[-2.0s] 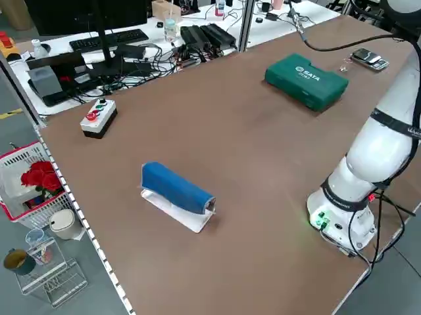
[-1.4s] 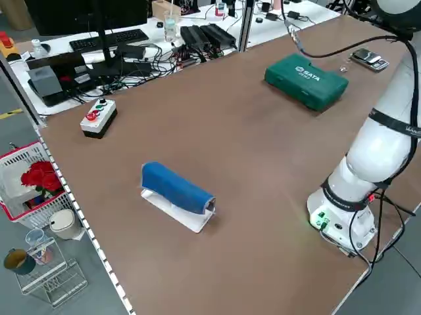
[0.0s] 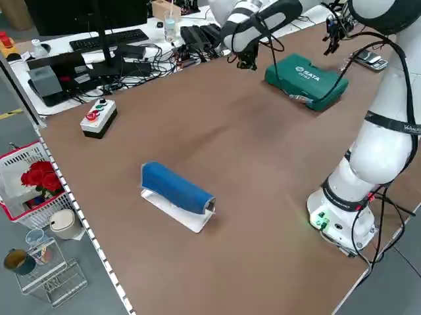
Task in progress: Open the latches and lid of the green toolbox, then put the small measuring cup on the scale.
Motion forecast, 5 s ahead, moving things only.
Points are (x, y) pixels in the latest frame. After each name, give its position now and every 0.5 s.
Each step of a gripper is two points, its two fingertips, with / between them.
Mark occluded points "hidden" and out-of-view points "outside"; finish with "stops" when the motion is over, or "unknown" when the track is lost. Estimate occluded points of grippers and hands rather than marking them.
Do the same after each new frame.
green toolbox: (307, 82) (307, 82) (307, 82) (307, 82) (307, 82) (306, 80) (306, 77) (306, 75) stops
left gripper: (239, 67)/(255, 69) (246, 71)/(260, 73) (252, 74)/(265, 77) (257, 77)/(269, 80) (258, 75)/(270, 78) (258, 74)/(271, 77) (259, 73)/(271, 76) (259, 73)/(271, 76) (259, 74)/(271, 76) (259, 73)/(272, 76) (261, 71)/(274, 73)
right gripper: (325, 54)/(333, 53) (323, 60)/(331, 58) (321, 65)/(329, 64) (319, 69)/(327, 69) (317, 68)/(326, 69) (317, 63)/(327, 65) (317, 56)/(327, 58) (318, 50)/(328, 53) (321, 44)/(331, 47) (322, 41)/(332, 43) (321, 41)/(331, 42)

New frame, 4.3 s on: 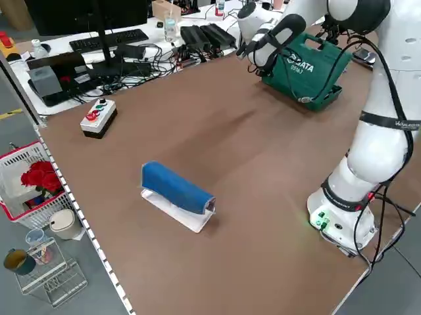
green toolbox: (306, 73) (304, 73) (303, 73) (301, 76) (299, 79) (298, 81) (298, 83) (297, 84) stops
left gripper: (259, 74)/(271, 77) (260, 72)/(273, 74) (262, 70)/(275, 72) (262, 68)/(275, 71) (262, 67)/(275, 70) (260, 70)/(272, 73) (255, 76)/(268, 79) (251, 82)/(265, 84) (248, 83)/(262, 85) (247, 84)/(260, 87) (245, 86)/(258, 89)
right gripper: (322, 41)/(332, 44) (321, 41)/(332, 42) (320, 41)/(331, 41) (318, 38)/(327, 37) (315, 35)/(324, 34) outside outside outside outside outside outside

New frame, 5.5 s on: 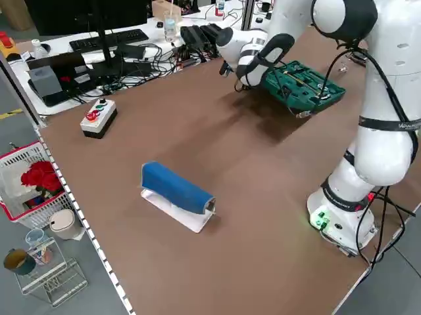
small clear measuring cup: (345, 66) (345, 66) (345, 66) (345, 66) (345, 66) (345, 66) (344, 65) (344, 63) (344, 62) (353, 58) (363, 54)
left gripper: (244, 88)/(257, 91) (244, 93)/(257, 96) (244, 99)/(257, 101) (244, 103)/(257, 105) (243, 106)/(255, 108) (241, 108)/(254, 111) (235, 85)/(248, 85) (228, 61)/(243, 59) (221, 37)/(237, 33) outside outside
right gripper: outside outside outside outside outside outside outside outside (342, 56)/(349, 56) (352, 52)/(358, 52) (362, 48)/(368, 48)

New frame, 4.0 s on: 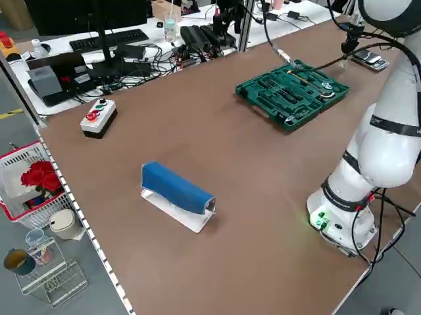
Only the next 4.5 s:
small clear measuring cup: (344, 62) (353, 58) (363, 54) (367, 51) stops
left gripper: (221, 37)/(237, 33) outside outside (237, 7)/(245, 6) (237, 8)/(245, 6) (237, 9)/(245, 7) (237, 10)/(245, 8) stops
right gripper: (342, 56)/(349, 56) (352, 52)/(358, 52) (362, 48)/(368, 48) (366, 46)/(372, 46) (366, 47)/(372, 46) (366, 47)/(372, 46) (366, 48)/(372, 47) outside outside outside

